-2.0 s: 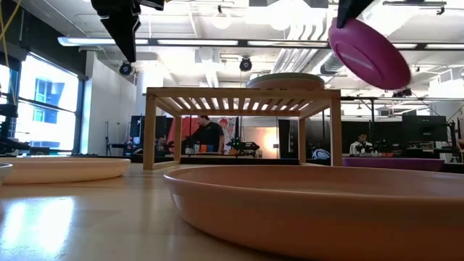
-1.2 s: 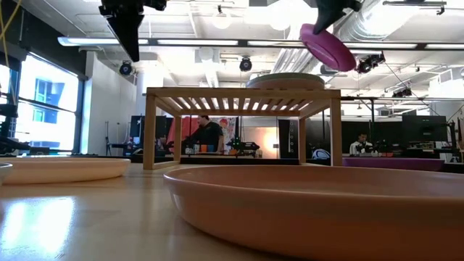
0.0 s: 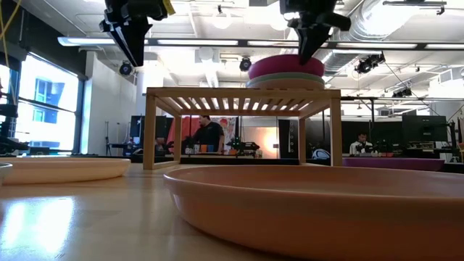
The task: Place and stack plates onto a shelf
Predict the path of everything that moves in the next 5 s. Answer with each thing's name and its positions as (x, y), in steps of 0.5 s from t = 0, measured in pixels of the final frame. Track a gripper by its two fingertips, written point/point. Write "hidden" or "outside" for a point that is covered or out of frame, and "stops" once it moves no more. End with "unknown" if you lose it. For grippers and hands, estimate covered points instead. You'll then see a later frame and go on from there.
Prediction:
robot's left gripper: (138, 66)/(141, 66) (138, 66)/(141, 66) (138, 66)/(141, 66) (138, 66)/(141, 66) (138, 66)/(141, 66) (140, 66)/(144, 65) (153, 63)/(156, 61) (153, 63)/(155, 61) (156, 62)/(158, 60) stops
robot's right gripper: (301, 65)/(301, 65) (300, 67)/(300, 67) (300, 67)/(300, 67) (300, 67)/(300, 67) (302, 68)/(299, 68) (296, 57)/(294, 57) (320, 26)/(321, 31) (365, 55)/(365, 60) (376, 118)/(377, 119) (389, 145)/(389, 145) (391, 159)/(392, 158)

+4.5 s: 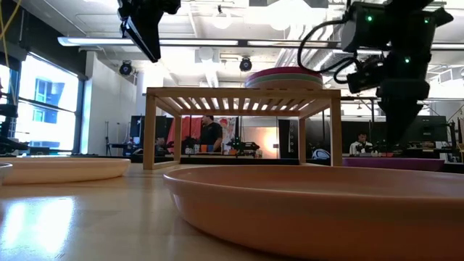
purple plate: (392, 165) (392, 165) (392, 165) (392, 165) (392, 165) (394, 164) (396, 164) (399, 163) (408, 153) (407, 129) (403, 101)
robot's right gripper: (389, 147)/(389, 146) (392, 160)/(393, 159) (390, 159)/(390, 158) (385, 159)/(386, 158) (382, 158)/(384, 157) (381, 157)/(382, 155) (391, 172)/(393, 170) (389, 171)/(389, 171) (392, 154)/(392, 154) (379, 122)/(379, 122) (376, 97)/(376, 97)

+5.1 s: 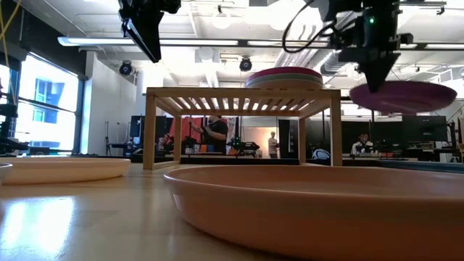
purple plate: (402, 97) (365, 64) (326, 39) (292, 50) (285, 64) (285, 69) (284, 71) (283, 72) stops
robot's right gripper: (375, 93)/(375, 93) (348, 56)/(348, 56) (313, 32)/(313, 32) (296, 46)/(296, 46) (296, 60)/(296, 60) (295, 64)/(295, 64) (293, 66)/(293, 66) (291, 66)/(289, 66) (290, 56)/(286, 55) (286, 64)/(284, 64) (285, 75)/(283, 75)

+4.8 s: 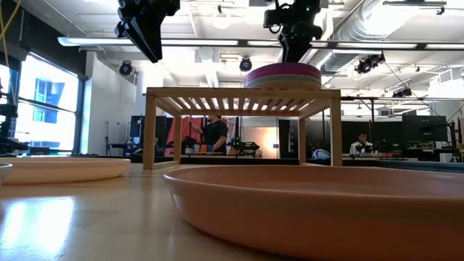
pale peach plate: (58, 170) (58, 170) (58, 170) (58, 170) (58, 170) (58, 170) (60, 170) (62, 170) (66, 165) (73, 126) (113, 54)
robot's left gripper: (156, 62)/(160, 60) (156, 62)/(160, 60) (156, 62)/(160, 60) (125, 83)/(130, 80) (117, 97)/(125, 92) (96, 119)/(104, 113) (91, 149)/(100, 145) (91, 179)/(100, 176) (95, 172)/(96, 171) (90, 108)/(90, 107) (119, 4)/(119, 4)
robot's right gripper: (285, 74)/(283, 74) (285, 77)/(282, 77) (278, 63)/(277, 62) (275, 19)/(276, 22) outside/(273, 4) outside outside outside outside outside outside

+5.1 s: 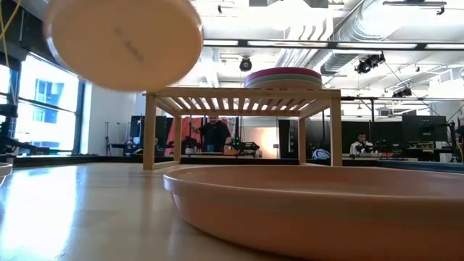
pale peach plate: (123, 38) (173, 23) (196, 51) (199, 68) (205, 83) (203, 85) (200, 88) stops
robot's left gripper: outside (163, 7)/(163, 7) (186, 46)/(186, 46) (193, 61)/(193, 61) (198, 79)/(198, 79) (198, 82)/(198, 82) (193, 84)/(193, 84) (193, 83)/(192, 83) (177, 61)/(176, 60) (141, 29)/(138, 25) (103, 29)/(98, 24)
robot's right gripper: outside outside outside/(278, 2) (275, 7)/(280, 11) (279, 16)/(283, 19) (280, 17)/(284, 19) (279, 16)/(283, 19) (279, 15)/(283, 19) (287, 5)/(293, 12) (311, 2)/(323, 10) (344, 15)/(365, 26)

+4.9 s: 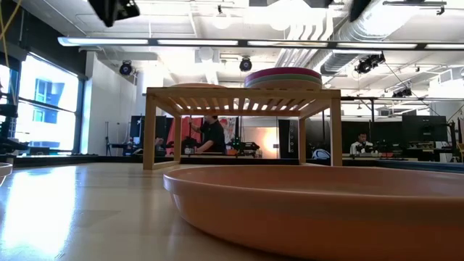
grey-green plate: hidden hidden hidden hidden hidden hidden (435, 63) (375, 49) (313, 28) (267, 15) (244, 17)
robot's left gripper: (110, 27)/(106, 22) (85, 38)/(79, 32) (80, 37)/(72, 31) (81, 37)/(73, 31) (81, 37)/(73, 31) (81, 37)/(73, 31) (85, 36)/(77, 30) (86, 41)/(79, 36) (104, 57)/(98, 52) (118, 71)/(120, 67) (125, 68)/(129, 64)
robot's right gripper: (331, 8)/(350, 19) (436, 45)/outside outside outside outside outside (395, 21)/(395, 21) (320, 18)/(320, 18) outside outside (262, 3)/(262, 3)

